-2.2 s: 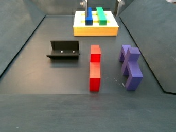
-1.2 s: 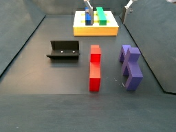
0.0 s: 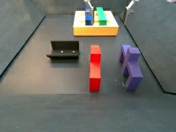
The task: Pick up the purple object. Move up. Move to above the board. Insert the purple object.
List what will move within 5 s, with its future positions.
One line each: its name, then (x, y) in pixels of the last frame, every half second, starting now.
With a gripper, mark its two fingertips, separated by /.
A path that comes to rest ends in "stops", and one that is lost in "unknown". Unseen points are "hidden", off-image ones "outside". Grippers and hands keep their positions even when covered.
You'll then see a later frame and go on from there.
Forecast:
gripper: (93, 22)/(122, 23) (99, 29)/(128, 30) (110, 32)/(139, 34) (113, 31)/(141, 38) (116, 31)/(139, 41) (118, 38)/(133, 51) (124, 42)/(133, 57) (127, 47)/(134, 63) (127, 48)/(133, 63) (129, 50)/(132, 57) (131, 51)/(134, 58)

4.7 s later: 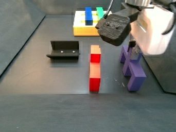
purple three-legged block: (132, 67) (133, 67) (135, 63) (143, 47) (152, 12) (130, 0) hidden hidden hidden hidden hidden
gripper: (130, 51)/(133, 58) (130, 51)/(134, 58) (131, 50)/(134, 57) (136, 34)/(140, 40) outside outside outside outside outside outside outside

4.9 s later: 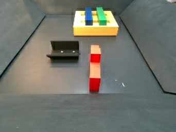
purple three-legged block: hidden hidden hidden (95, 1) (95, 0) (94, 0) (94, 0) (94, 0) (95, 1) (95, 3) (95, 5)

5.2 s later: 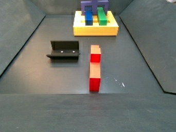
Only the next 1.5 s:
purple three-legged block: (95, 6) (94, 7) (94, 9) (94, 10)
gripper: outside (90, 0)/outside (90, 0)/(96, 0) (90, 4)/(97, 3)

